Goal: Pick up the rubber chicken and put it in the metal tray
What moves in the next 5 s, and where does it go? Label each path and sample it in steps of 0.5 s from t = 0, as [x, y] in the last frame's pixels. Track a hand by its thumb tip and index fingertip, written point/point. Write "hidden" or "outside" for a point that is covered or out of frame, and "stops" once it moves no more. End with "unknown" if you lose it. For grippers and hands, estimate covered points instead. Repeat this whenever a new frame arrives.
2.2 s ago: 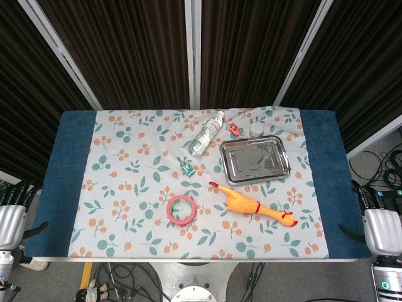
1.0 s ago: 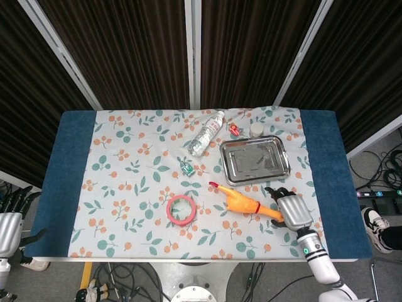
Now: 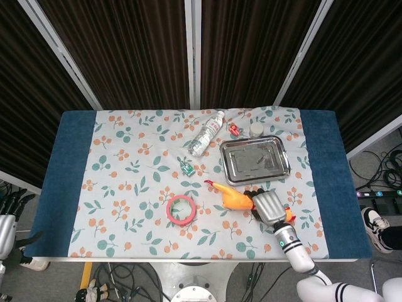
yellow rubber chicken: [249, 203] [236, 188] [198, 176] [173, 169] [159, 165] [155, 163] stops
left robot hand: [43, 232]/[35, 195] [68, 208]/[63, 168] [111, 188]/[109, 144] [125, 182]/[124, 139] [129, 178]/[125, 138] [135, 179]/[132, 139] [140, 177]/[136, 140] [138, 172]/[132, 143] [135, 166]/[124, 145] [135, 169]/[123, 135] [136, 173]/[127, 135]
right robot hand: [252, 210]/[245, 193] [242, 194]/[231, 179] [205, 179]/[191, 166] [180, 173]/[164, 159] [164, 168]/[150, 154] [160, 166]/[146, 152] [158, 164]/[144, 151] [158, 165]/[143, 151] [158, 166]/[143, 152] [159, 165]/[145, 150] [160, 165]/[146, 150]

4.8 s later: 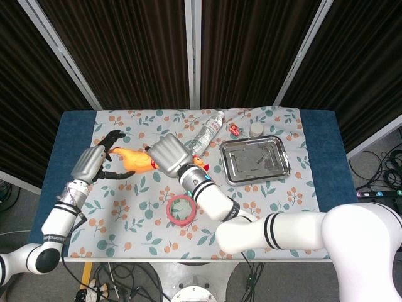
yellow rubber chicken: [156, 161] [156, 162] [158, 162] [158, 162] [158, 161] [159, 161] [159, 162] [159, 163] [169, 166] [196, 168] [242, 156]
left robot hand: [134, 172]/[125, 135] [138, 175]/[130, 135] [138, 172]/[133, 142] [138, 168]/[129, 147] [138, 171]/[129, 133] [140, 173]/[130, 133] [142, 174]/[135, 139] [142, 172]/[135, 148] [136, 173]/[126, 147] [124, 176]/[113, 138] [116, 179]/[104, 137]
right robot hand: [160, 165]/[147, 150] [160, 165]/[146, 150] [160, 165]/[148, 150] [162, 167]/[149, 152] [163, 165]/[151, 150] [163, 165]/[152, 150] [163, 166]/[152, 152] [163, 168]/[152, 154] [177, 170]/[165, 156] [214, 172]/[199, 157] [259, 163]/[247, 149]

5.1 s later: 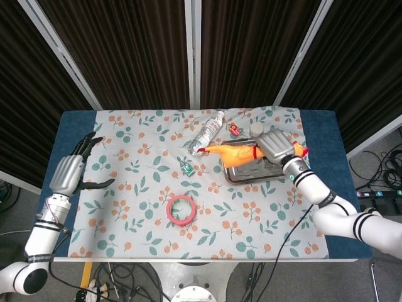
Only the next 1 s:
yellow rubber chicken: [252, 154] [258, 155] [261, 165]
right robot hand: [269, 161]/[257, 147] [272, 164]/[263, 149] [278, 173]/[266, 140]

